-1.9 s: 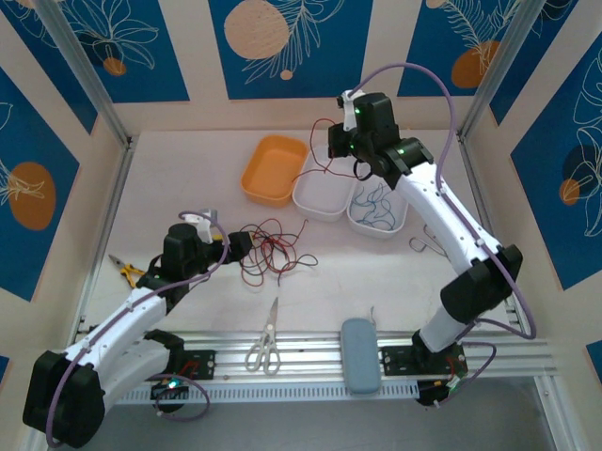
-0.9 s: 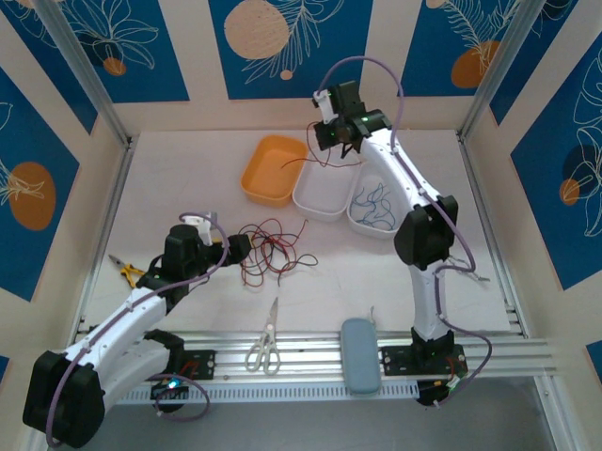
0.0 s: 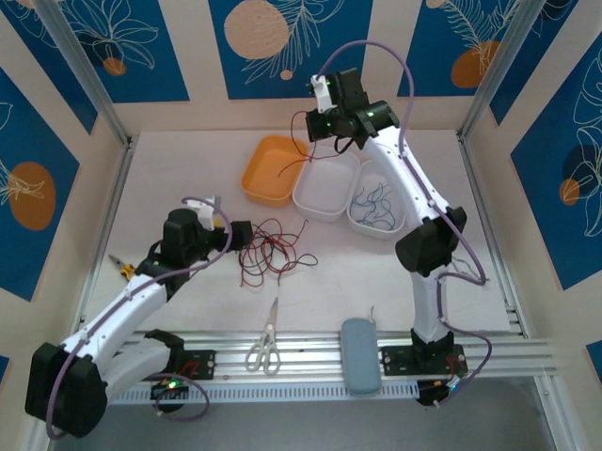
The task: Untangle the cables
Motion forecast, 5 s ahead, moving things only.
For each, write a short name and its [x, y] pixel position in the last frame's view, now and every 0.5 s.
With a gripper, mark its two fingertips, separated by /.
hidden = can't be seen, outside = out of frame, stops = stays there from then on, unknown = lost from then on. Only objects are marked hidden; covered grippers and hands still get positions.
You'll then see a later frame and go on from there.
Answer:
red cable: [304, 145] [306, 158] [314, 163] [323, 168] [307, 177] [321, 182] [325, 190] stops
robot's left gripper: [221, 222]/[249, 224] [237, 194]/[263, 198] [238, 193]/[263, 198] [237, 196]/[262, 200] [236, 198]/[262, 203] [236, 202]/[262, 206] [236, 202]/[262, 206] [237, 203]/[262, 207] [236, 205]/[262, 209] [235, 205]/[262, 209] [216, 224]/[246, 222]
robot's right gripper: [312, 124]/[312, 124] [323, 126]/[323, 126] [350, 135]/[350, 135] [334, 143]/[334, 143] [306, 153]/[306, 153] [329, 165]/[329, 165] [333, 176]/[333, 176] [337, 183]/[337, 183] [326, 181]/[339, 180] [319, 179]/[336, 178] [301, 215]/[318, 213]

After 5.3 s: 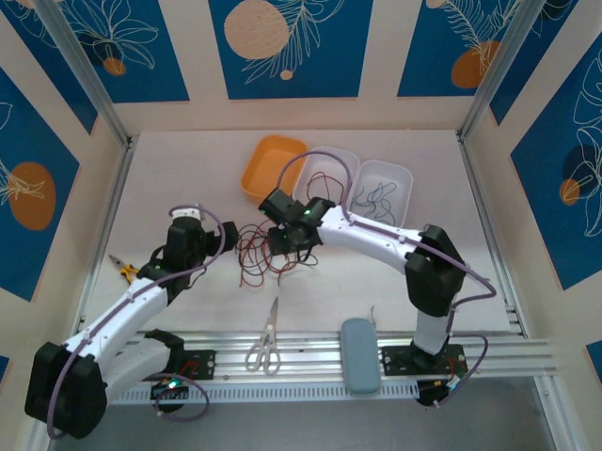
robot's left gripper: [199, 235]/[230, 227] [189, 249]/[220, 239] [191, 253]/[222, 243] [198, 253]/[228, 244] [222, 241]/[245, 237] [234, 232]/[254, 233] [247, 231]/[266, 238] [245, 225]/[268, 232] [242, 221]/[266, 229] [246, 221]/[267, 227] [263, 220]/[275, 229]
robot's right gripper: [279, 245]/[294, 241] [265, 249]/[272, 248] [263, 245]/[271, 244] [267, 251]/[267, 251] [266, 243]/[266, 243] [268, 223]/[268, 223] [269, 218]/[269, 218] [289, 185]/[289, 185] [310, 174]/[310, 174] [309, 187]/[313, 186] [308, 189]/[321, 190]

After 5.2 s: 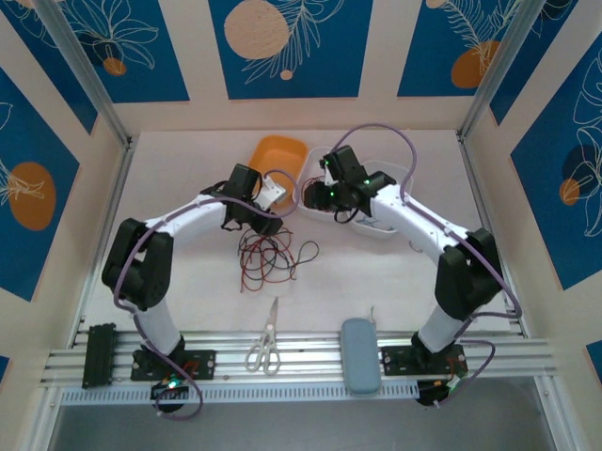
red cable: [267, 258] [267, 258] [266, 261] [266, 261] [266, 261] [268, 259] [269, 258] [269, 258] [269, 253] [268, 240] [263, 227]
robot's left gripper: [268, 216]/[279, 226] [275, 226]/[284, 234] [278, 234]/[280, 235] [279, 231]/[279, 231] [278, 229]/[278, 229] [277, 224]/[278, 224] [278, 224]/[278, 224] [278, 224]/[278, 224] [275, 216]/[275, 217] [255, 201]/[256, 201] [229, 199]/[229, 199]
robot's right gripper: [310, 200]/[322, 201] [302, 231]/[318, 230] [301, 232]/[317, 231] [293, 250]/[308, 250] [290, 262]/[305, 263] [303, 255]/[318, 259] [300, 262]/[309, 265] [296, 264]/[304, 267] [301, 265]/[301, 265] [314, 251]/[314, 251] [330, 251]/[331, 251]

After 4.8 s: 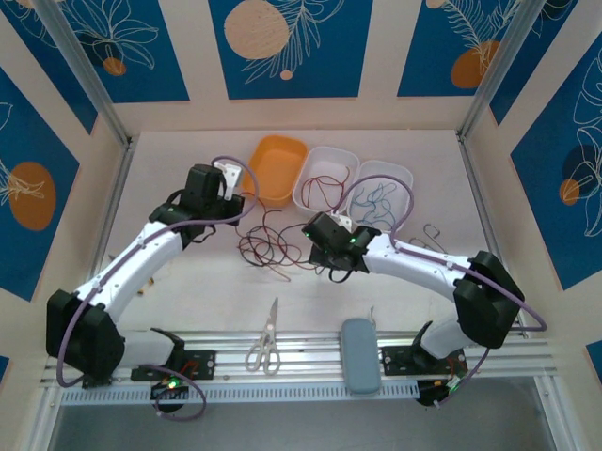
red cable: [266, 231] [258, 222] [256, 222] [254, 222] [253, 219] [255, 208] [259, 195] [268, 194] [277, 193] [285, 194] [288, 198]
robot's left gripper: [237, 201]/[237, 201] [218, 192]/[218, 192] [208, 197]/[209, 197] [207, 200]/[208, 200] [217, 190]/[218, 190] [219, 163]/[220, 163] [226, 156]/[227, 156] [223, 156]/[223, 156] [242, 170]/[243, 170] [280, 187]/[281, 187] [294, 203]/[296, 206]
robot's right gripper: [326, 253]/[326, 253] [338, 245]/[338, 246] [355, 245]/[355, 245] [359, 243]/[359, 243] [319, 241]/[333, 242] [308, 235]/[327, 233] [278, 216]/[299, 202] [279, 198]/[280, 197] [295, 169]/[295, 169] [293, 170]/[294, 170] [292, 175]/[293, 175]

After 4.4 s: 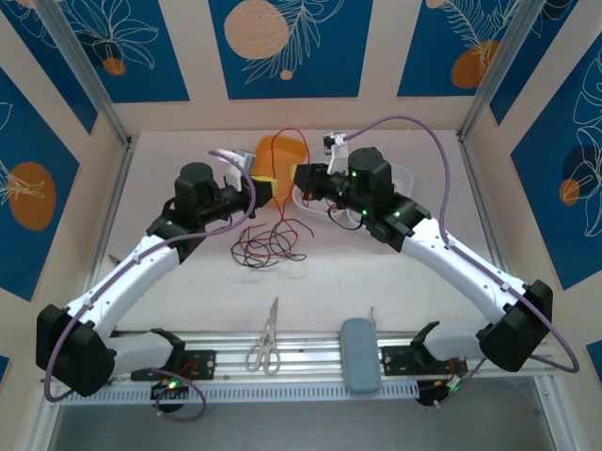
red cable: [284, 193] [287, 197] [289, 200] [286, 194] [279, 189] [266, 176] [254, 168] [245, 162] [257, 150] [287, 143] [314, 164]
robot's left gripper: [276, 183]/[276, 183] [293, 202]/[294, 204] [292, 208]/[295, 214] [288, 206]/[296, 221] [290, 201]/[291, 203] [281, 185]/[282, 186] [278, 182]/[280, 182] [273, 184]/[274, 185] [268, 160]/[269, 161] [295, 172]/[296, 172] [321, 182]/[322, 182]
robot's right gripper: [294, 169]/[294, 169] [292, 174]/[292, 174] [293, 176]/[293, 176] [290, 177]/[290, 177] [287, 178]/[287, 178] [299, 218]/[317, 213] [265, 235]/[286, 221] [270, 209]/[270, 208] [281, 229]/[295, 224] [316, 223]/[343, 223] [362, 215]/[392, 222]

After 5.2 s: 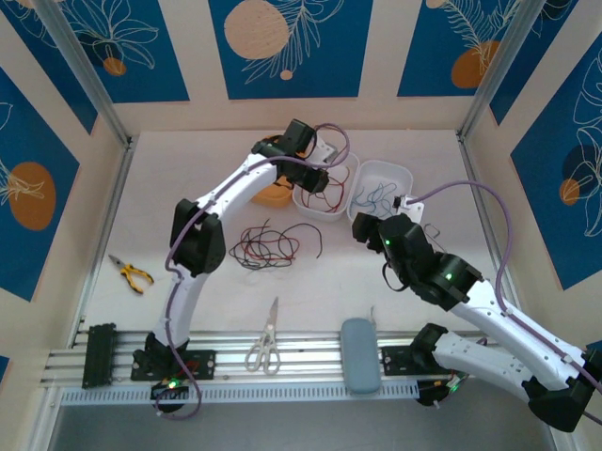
red cable: [270, 243] [270, 243] [270, 243] [270, 243] [270, 243] [270, 243] [270, 243] [270, 243] [270, 243] [269, 243] [275, 229]
robot's left gripper: [324, 186]/[325, 187] [323, 198]/[325, 199] [319, 196]/[327, 201] [304, 170]/[322, 182] [252, 185]/[284, 199] [208, 233]/[239, 228] [228, 254]/[248, 248] [233, 258]/[250, 252] [238, 255]/[239, 255] stops
robot's right gripper: [365, 216]/[394, 223] [366, 215]/[396, 223] [366, 215]/[396, 223] [364, 215]/[394, 221] [336, 219]/[362, 220] [300, 239]/[319, 240] [299, 243]/[312, 245] [292, 243]/[303, 244] [295, 247]/[299, 247] [287, 232]/[287, 232] [296, 208]/[297, 208]

